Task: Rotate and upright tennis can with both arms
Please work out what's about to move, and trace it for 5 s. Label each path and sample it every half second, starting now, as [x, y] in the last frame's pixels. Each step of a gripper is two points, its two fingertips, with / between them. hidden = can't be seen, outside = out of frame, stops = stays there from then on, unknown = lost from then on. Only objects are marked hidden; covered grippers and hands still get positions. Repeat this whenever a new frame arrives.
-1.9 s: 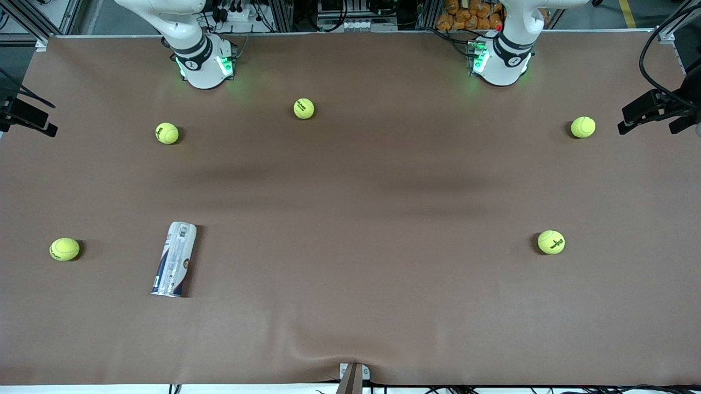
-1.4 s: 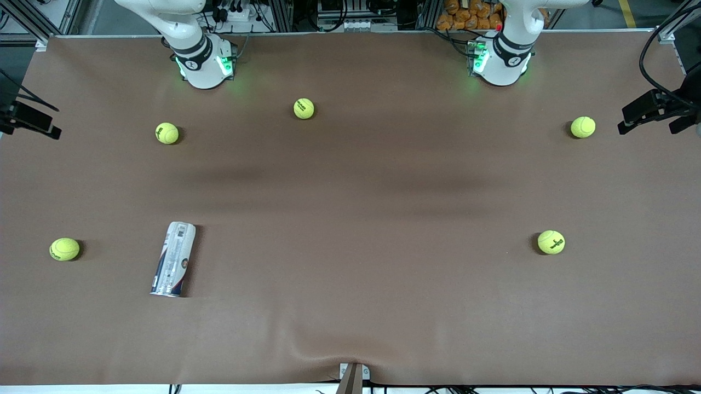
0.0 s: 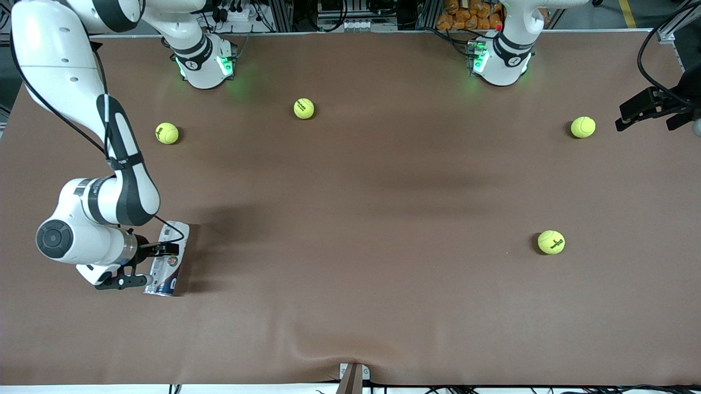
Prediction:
clear tennis ball can with white and blue label: [168, 259] [168, 259] [168, 259] [169, 259] [199, 259] [229, 259] [259, 258] [302, 234] [346, 210] stops
robot's left gripper: [619, 128]/[666, 126] [619, 128]/[666, 126] [620, 128]/[667, 126] [620, 128]/[667, 126] [620, 128]/[667, 126] [620, 128]/[667, 126] [620, 128]/[667, 126] [620, 128]/[667, 126] [620, 128]/[667, 126] [620, 128]/[667, 126] [609, 129]/[652, 129]
robot's right gripper: [144, 256]/[174, 253] [151, 258]/[181, 255] [155, 257]/[184, 254] [157, 260]/[182, 257] [159, 263]/[177, 261] [178, 269]/[197, 262] [249, 257]/[265, 245] [309, 250]/[317, 232] [347, 224]/[347, 207] [347, 228]/[346, 204] [350, 226]/[350, 200]

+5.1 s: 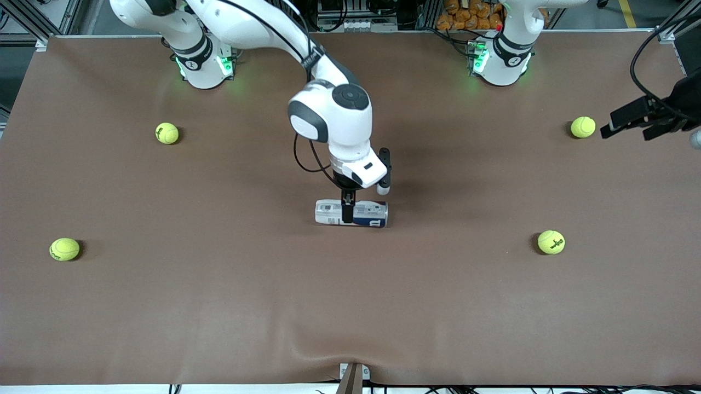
robot's left gripper: [604, 134]/[644, 135] [571, 160]/[602, 166] [530, 183]/[552, 192] [487, 208]/[503, 217] [445, 230]/[451, 240] [420, 231]/[427, 241] [399, 228]/[401, 235] [386, 215]/[389, 220] [383, 212]/[386, 216] [378, 213]/[379, 215] [379, 220]/[379, 220]
robot's right gripper: [348, 223]/[349, 197] [306, 226]/[322, 199] [166, 247]/[206, 225] [57, 198]/[106, 189] [22, 145]/[69, 145] [22, 134]/[67, 138] [15, 127]/[59, 132] [21, 134]/[66, 137] [27, 137]/[71, 141] [21, 132]/[64, 137] [8, 126]/[53, 131]

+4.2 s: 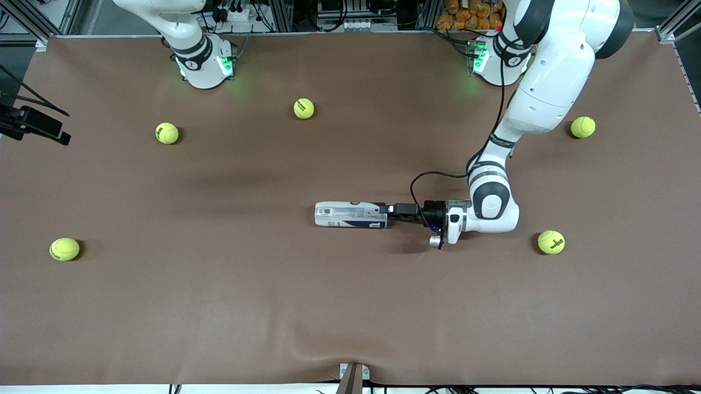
clear tennis ball can with white and blue label: [352, 214] [349, 219] [347, 221] [358, 214] [370, 207] [374, 193] [379, 188] [380, 187] [378, 185] [372, 183] [371, 185]
robot's left gripper: [381, 210]/[384, 214] [378, 215]/[379, 215] [382, 223]/[382, 223] [382, 214]/[383, 214] [376, 202]/[378, 202] [368, 181]/[369, 181] [374, 179]/[376, 178] [378, 179]/[379, 178] [375, 178]/[377, 177] [367, 175]/[369, 174] [366, 176]/[368, 175]
robot's right gripper: [23, 136]/[67, 140] [19, 129]/[63, 133] [6, 125]/[52, 130] stops

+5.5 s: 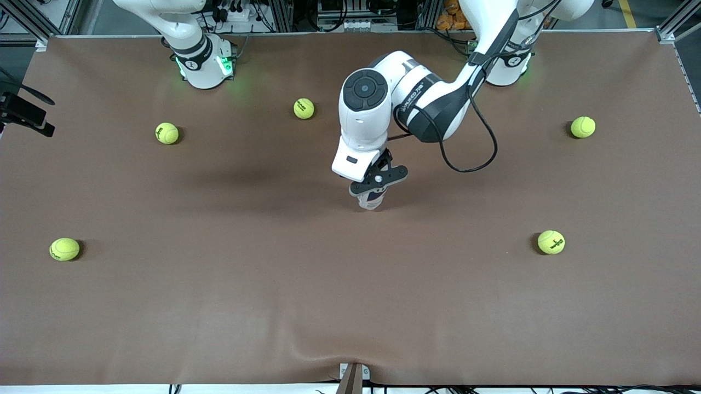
clear tennis ball can with white and blue label: [370, 186] [358, 185] [352, 185] [346, 187] stops
robot's left gripper: [363, 177]/[365, 177] [350, 175]/[352, 175] [342, 174]/[344, 174] [334, 178]/[349, 173] [323, 178]/[355, 168] [325, 177]/[360, 167] [369, 205]/[406, 193] [413, 223]/[450, 209] [468, 244]/[504, 228] [512, 253]/[547, 236] [572, 230]/[611, 216]

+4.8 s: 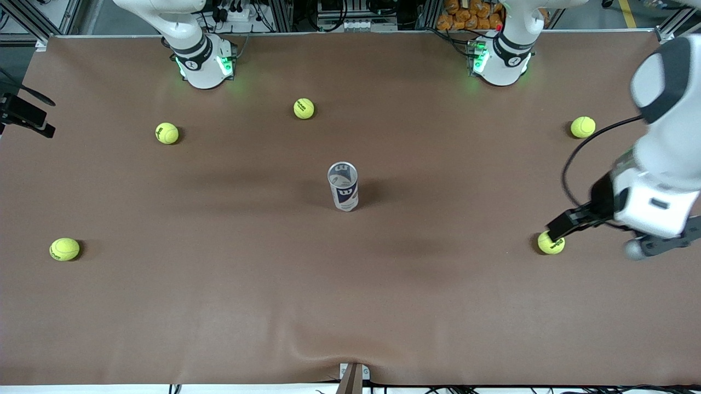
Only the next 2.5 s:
robot's left gripper: [551, 239]/[589, 224] [593, 209]/[635, 196] [602, 167]/[642, 156] [628, 167]/[670, 158] [627, 167]/[671, 161] [629, 162]/[675, 156]

